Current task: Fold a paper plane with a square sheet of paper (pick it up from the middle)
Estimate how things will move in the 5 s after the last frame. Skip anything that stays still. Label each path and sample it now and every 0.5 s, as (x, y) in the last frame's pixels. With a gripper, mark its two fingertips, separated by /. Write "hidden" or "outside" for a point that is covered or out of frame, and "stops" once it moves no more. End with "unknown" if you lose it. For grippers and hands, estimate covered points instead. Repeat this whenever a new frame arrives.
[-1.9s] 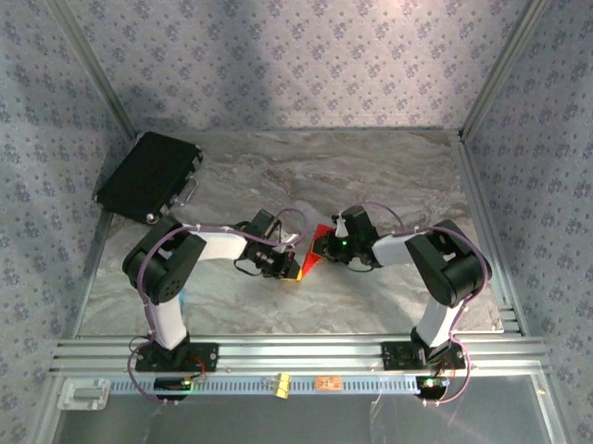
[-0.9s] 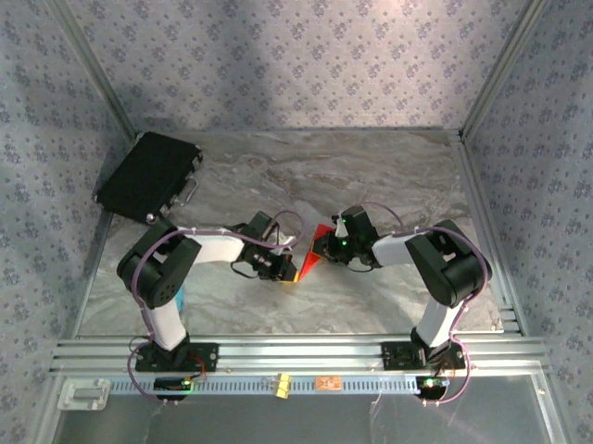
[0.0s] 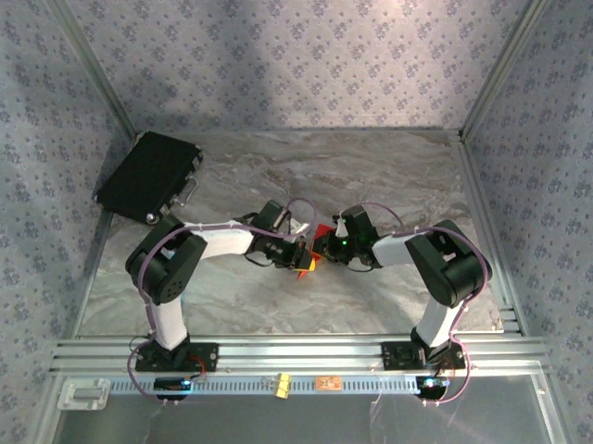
robot's left gripper: (313, 268)/(313, 268) (311, 270)/(311, 270) (302, 276)/(303, 276) (294, 283)/(294, 283) (308, 256)/(308, 256) (308, 265)/(309, 265) stops
robot's right gripper: (312, 250)/(314, 251) (312, 250)/(314, 251) (312, 250)/(314, 251) (312, 250)/(314, 251) (312, 250)/(314, 251) (312, 249)/(314, 251) (316, 248)/(318, 249) (318, 249)/(320, 250) (320, 249)/(322, 250) (320, 249)/(321, 250) (325, 238)/(327, 239)

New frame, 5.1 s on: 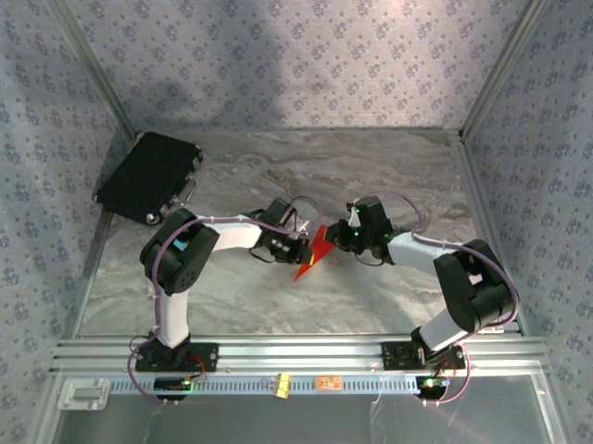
robot's left gripper: (311, 264)/(311, 264) (311, 264)/(311, 264) (311, 264)/(311, 264) (311, 264)/(311, 264) (311, 265)/(311, 265) (314, 260)/(314, 260) (323, 262)/(323, 262) (313, 271)/(314, 271) (300, 279)/(300, 279) (309, 260)/(309, 260) (305, 270)/(305, 270)
robot's right gripper: (325, 237)/(327, 238) (320, 249)/(322, 250) (335, 237)/(337, 239) (348, 229)/(350, 230) (333, 233)/(335, 234) (335, 239)/(335, 239) (334, 239)/(335, 239) (333, 240)/(333, 240) (333, 240)/(333, 240) (333, 240)/(333, 240) (326, 238)/(327, 239)

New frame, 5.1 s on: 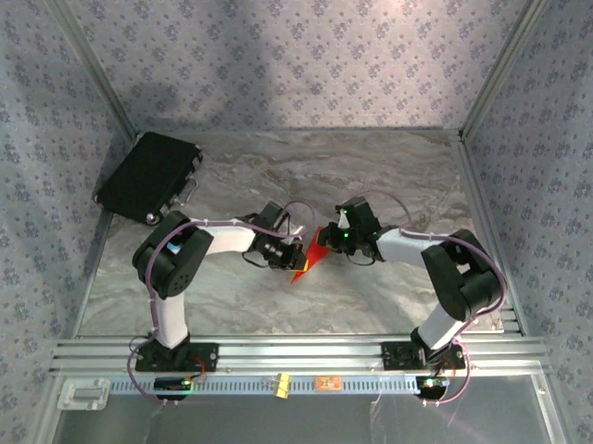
robot's left gripper: (305, 270)/(305, 270) (306, 269)/(306, 269) (306, 269)/(306, 269) (303, 271)/(303, 271) (295, 254)/(300, 254) (289, 253)/(296, 253) (295, 257)/(301, 256) (298, 261)/(305, 261) (299, 262)/(306, 262) (302, 265)/(309, 264) (304, 267)/(308, 267)
robot's right gripper: (318, 240)/(320, 241) (321, 248)/(322, 249) (352, 229)/(353, 230) (338, 243)/(341, 245) (333, 254)/(336, 256) (331, 256)/(335, 258) (329, 257)/(333, 259) (326, 259)/(330, 261) stops

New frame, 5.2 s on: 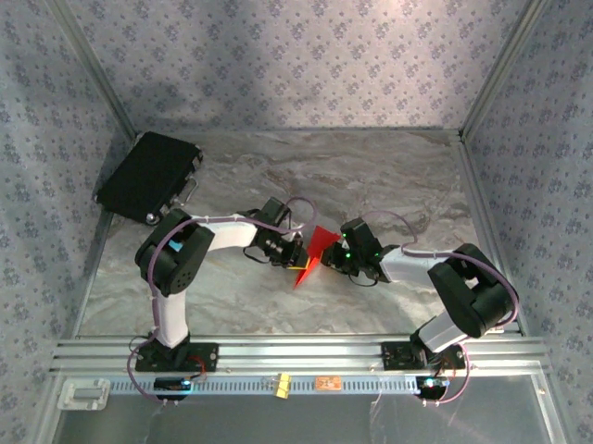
red folded paper plane: (316, 252) (297, 235) (287, 237) (285, 240) (284, 243) (282, 244) (283, 244) (285, 244) (288, 244) (290, 244) (293, 244)
robot's left gripper: (306, 267)/(308, 267) (295, 251)/(295, 251) (284, 252)/(284, 252) (280, 255)/(281, 255) (278, 258)/(279, 258) (277, 259)/(279, 259) (276, 259)/(281, 259) (284, 258)/(288, 258) stops
robot's right gripper: (323, 259)/(326, 261) (327, 256)/(331, 258) (330, 254)/(334, 256) (338, 250)/(343, 252) (338, 249)/(344, 251) (336, 252)/(344, 255) (334, 256)/(342, 259) stops

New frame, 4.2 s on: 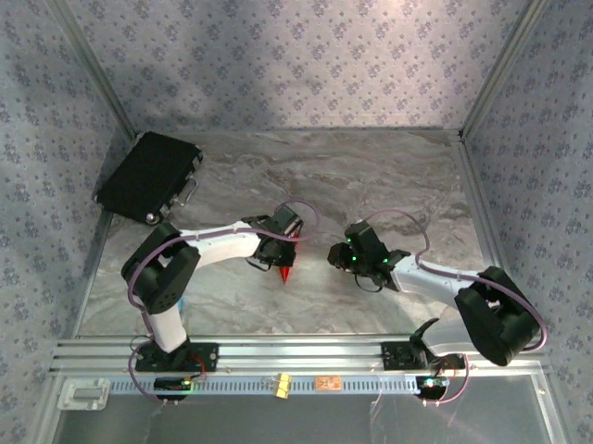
robot's left gripper: (283, 260)/(288, 260) (283, 260)/(288, 261) (285, 258)/(291, 260) (284, 255)/(295, 258) (282, 256)/(295, 257) (280, 255)/(294, 256) (278, 246)/(294, 247) (227, 217)/(253, 216) (170, 211)/(200, 207) (177, 205)/(205, 206) (172, 217)/(201, 216)
robot's right gripper: (332, 255)/(340, 258) (331, 254)/(340, 257) (333, 255)/(342, 259) (341, 253)/(350, 257) (349, 256)/(358, 260) (351, 258)/(361, 262) (363, 249)/(375, 255) (385, 213)/(418, 219) (389, 221)/(420, 219) (395, 213)/(426, 214) (396, 212)/(428, 213)

